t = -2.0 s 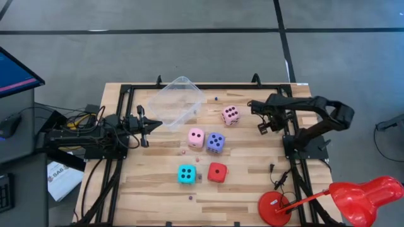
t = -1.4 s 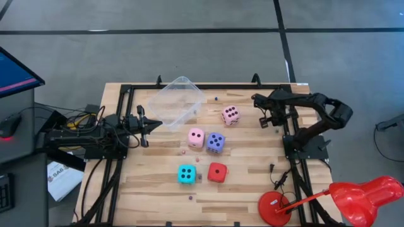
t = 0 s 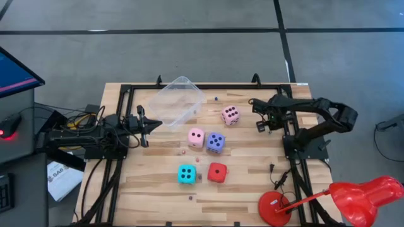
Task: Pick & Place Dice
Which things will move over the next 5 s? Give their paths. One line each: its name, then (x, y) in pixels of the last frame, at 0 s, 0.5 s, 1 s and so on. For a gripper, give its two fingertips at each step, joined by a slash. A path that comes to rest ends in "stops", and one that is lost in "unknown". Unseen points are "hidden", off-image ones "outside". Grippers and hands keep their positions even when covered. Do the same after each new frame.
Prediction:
robot's right gripper: (275, 129)/(275, 129) (274, 129)/(274, 129) (275, 130)/(275, 130) (262, 131)/(262, 131) (259, 128)/(259, 128) (241, 123)/(241, 123) (242, 125)/(243, 125) (241, 136)/(242, 136) (244, 135)/(244, 135) (247, 136)/(248, 135) (245, 138)/(248, 132)

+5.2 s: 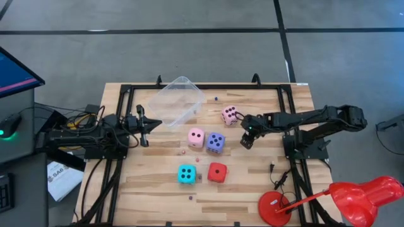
small translucent die: hidden hidden hidden hidden hidden hidden hidden (203, 104) (192, 104) (187, 109) (184, 112)
robot's right gripper: (242, 137)/(246, 131) (244, 137)/(248, 130) (244, 137)/(248, 131) (244, 138)/(247, 133) (245, 136)/(246, 134) (240, 133)/(241, 132) (218, 112)/(219, 111) (202, 108)/(203, 106) (192, 102)/(193, 100) (189, 99)/(190, 96) (190, 97)/(193, 90)

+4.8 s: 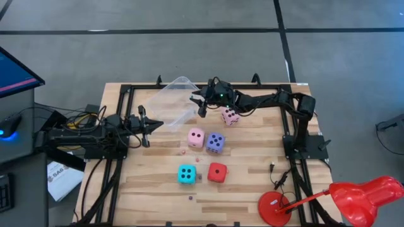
robot's right gripper: (189, 99)/(191, 93) (191, 91)/(196, 87) (185, 90)/(188, 88) (183, 87)/(185, 87) (181, 89)/(184, 89) (180, 90)/(183, 89) (181, 88)/(185, 88) (181, 88)/(185, 88) (182, 87)/(186, 87) (178, 91)/(182, 91) (172, 93)/(175, 91)

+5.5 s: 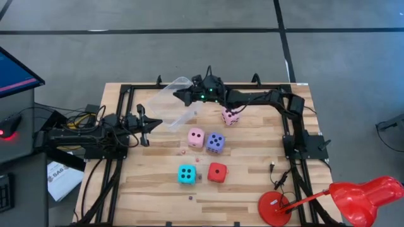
robot's left gripper: (163, 121)/(163, 121) (163, 112)/(163, 112) (171, 109)/(171, 109) (177, 100)/(177, 100) (175, 97)/(175, 97) (181, 113)/(181, 113) (175, 114)/(175, 114) stops
robot's right gripper: (173, 94)/(177, 91) (173, 95)/(176, 94) (173, 94)/(176, 94) (172, 95)/(176, 94) (173, 95)/(176, 94) (174, 96)/(176, 95) (186, 95)/(186, 92) (212, 102)/(214, 98) (226, 119)/(228, 116) (225, 122)/(228, 119) (222, 116)/(224, 113)

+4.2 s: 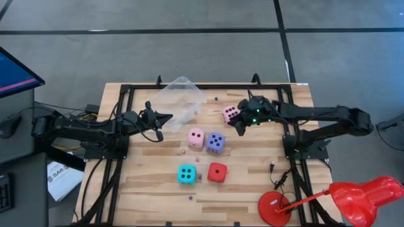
robot's left gripper: (173, 115)/(173, 115) (173, 115)/(173, 115) (173, 114)/(173, 115) (173, 110)/(173, 110) (173, 115)/(173, 115) (173, 112)/(173, 112) (172, 108)/(172, 108) (171, 105)/(171, 105) (172, 108)/(172, 108) (172, 110)/(172, 111) (165, 113)/(165, 113)
robot's right gripper: (228, 123)/(230, 119) (224, 121)/(227, 118) (222, 112)/(224, 109) (223, 107)/(226, 104) stops

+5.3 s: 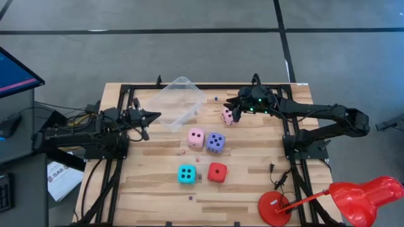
robot's left gripper: (161, 113)/(161, 113) (156, 115)/(157, 115) (153, 115)/(153, 115) (149, 115)/(149, 115) (152, 118)/(152, 118) (154, 119)/(154, 119) (154, 118)/(154, 119) (159, 126)/(159, 126) stops

